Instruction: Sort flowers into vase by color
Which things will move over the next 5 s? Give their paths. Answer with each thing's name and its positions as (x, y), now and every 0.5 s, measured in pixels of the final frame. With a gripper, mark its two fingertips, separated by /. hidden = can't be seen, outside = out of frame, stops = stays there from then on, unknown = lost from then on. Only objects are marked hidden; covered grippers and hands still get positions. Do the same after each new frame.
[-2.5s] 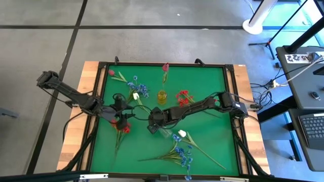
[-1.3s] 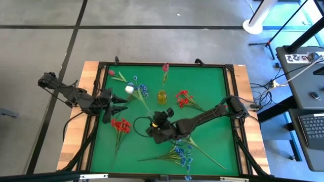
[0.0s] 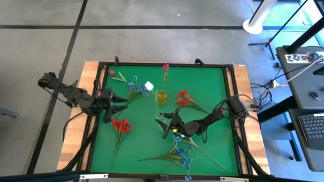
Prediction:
white tulip: (155, 99) (153, 99) (151, 99) (149, 100) (145, 102) (143, 102) (143, 102) (143, 103) (143, 104) (144, 103) (142, 106)
robot's left gripper: (127, 101)/(127, 107) (135, 110)/(135, 116) (143, 111)/(143, 117) (154, 118)/(153, 126) (161, 120)/(160, 127) (160, 119)/(160, 127) (162, 118)/(161, 125) (161, 118)/(161, 125) (159, 119)/(159, 124) (152, 116)/(153, 121) (145, 115)/(144, 120)
robot's right gripper: (156, 118)/(159, 113) (155, 115)/(157, 110) (154, 117)/(157, 111) (153, 117)/(156, 111) (152, 119)/(154, 113) (152, 119)/(154, 113) (152, 119)/(154, 113) (152, 119)/(154, 114) stops

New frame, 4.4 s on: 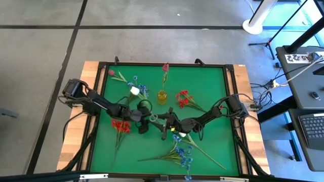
robot's left gripper: (153, 116)/(154, 121) (147, 115)/(147, 120) (145, 116)/(143, 123) (154, 117)/(152, 126) (155, 115)/(155, 125) (153, 114)/(153, 123) (153, 113)/(153, 123) (154, 116)/(153, 125) (155, 115)/(154, 124) (159, 117)/(159, 126) (159, 118)/(159, 124)

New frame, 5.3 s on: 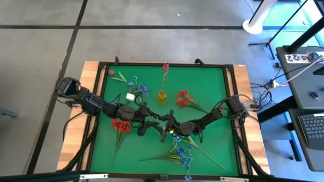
white tulip: (143, 107) (139, 105) (138, 105) (142, 108) (143, 110) (143, 110) (142, 111) (141, 113) (140, 112) (143, 109) (144, 109)
robot's left gripper: (159, 118)/(159, 124) (154, 115)/(154, 121) (154, 114)/(154, 121) (156, 116)/(156, 123) (157, 117)/(156, 126) (154, 117)/(154, 127) (151, 116)/(150, 126) (144, 116)/(143, 126) (136, 119)/(135, 129) (129, 122)/(128, 132) (122, 112)/(121, 122)
robot's right gripper: (151, 124)/(154, 117) (152, 123)/(156, 114) (160, 118)/(165, 109) (166, 114)/(172, 105) (166, 114)/(173, 106) (166, 114)/(173, 106) (166, 114)/(173, 106) (166, 114)/(173, 106) (167, 114)/(173, 106) (169, 114)/(176, 106) (181, 113)/(186, 104)

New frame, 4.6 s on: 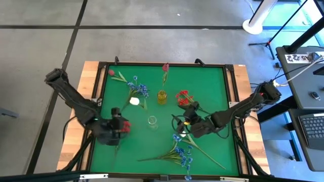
red flower bunch: (189, 102) (189, 102) (189, 102) (189, 102) (189, 102) (189, 103) (187, 97) (183, 85) (180, 78) (173, 77) (165, 77)
robot's left gripper: (128, 122)/(127, 132) (122, 109)/(121, 118) (123, 104)/(123, 112) (125, 99)/(127, 106) (128, 98)/(130, 105) (128, 95)/(131, 102) (127, 92)/(130, 98) (127, 92)/(130, 98) (128, 94)/(131, 101) stops
robot's right gripper: (172, 114)/(178, 106) (181, 113)/(186, 103) (185, 115)/(188, 106) (195, 111)/(198, 105) (196, 107)/(200, 101) (193, 108)/(197, 103) (195, 104)/(196, 102) (187, 92)/(188, 92) (179, 81)/(179, 81) (165, 80)/(165, 80) (162, 82)/(162, 82)

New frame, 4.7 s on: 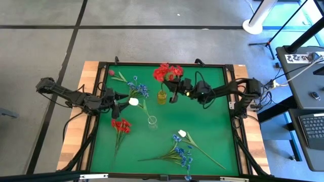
white tulip: (143, 109) (143, 109) (143, 109) (143, 109) (143, 109) (143, 109) (143, 109) (143, 109) (143, 109) (144, 109) (150, 106)
red flower bunch: (167, 75) (164, 78) (160, 81) stops
red flower bunch: (120, 132) (120, 132) (120, 132) (120, 132) (120, 132) (120, 132) (120, 132) (122, 131) (124, 131) (123, 117) (114, 100)
robot's left gripper: (129, 97)/(131, 103) (129, 96)/(131, 103) (129, 96)/(131, 103) (129, 99)/(131, 106) (118, 109)/(121, 115) (113, 131)/(119, 135) (117, 139)/(123, 142) (117, 138)/(123, 141) (123, 137)/(123, 138) (121, 125)/(121, 125) (120, 112)/(120, 113)
robot's right gripper: (163, 80)/(163, 80) (162, 82)/(162, 82) (160, 88)/(163, 81) (167, 93)/(172, 83) (177, 93)/(183, 83) (179, 95)/(185, 84) (178, 99)/(183, 88) stops

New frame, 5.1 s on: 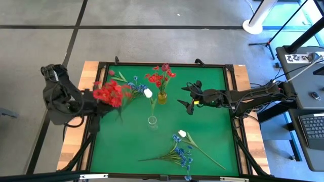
red flower bunch: (112, 97) (131, 85) (149, 73) (162, 70) (168, 80) (169, 85) (169, 85) (178, 83) (177, 78) (174, 79) (171, 82)
robot's left gripper: (120, 106)/(120, 106) (136, 85)/(136, 86) (149, 74)/(149, 74) (166, 78)/(166, 79) (170, 89)/(170, 90) (171, 92)/(171, 92) (169, 90)/(169, 92) (145, 80)/(145, 85) (139, 84)/(139, 89) (135, 85)/(136, 89) (136, 85)/(136, 89)
robot's right gripper: (177, 100)/(182, 89) (177, 100)/(182, 89) (177, 100)/(181, 89) (176, 102)/(179, 90) (172, 100)/(173, 87) (168, 97)/(168, 91) (168, 93)/(168, 92) (171, 88)/(171, 88) (174, 84)/(174, 83) (171, 83)/(171, 83) (167, 87)/(167, 86)

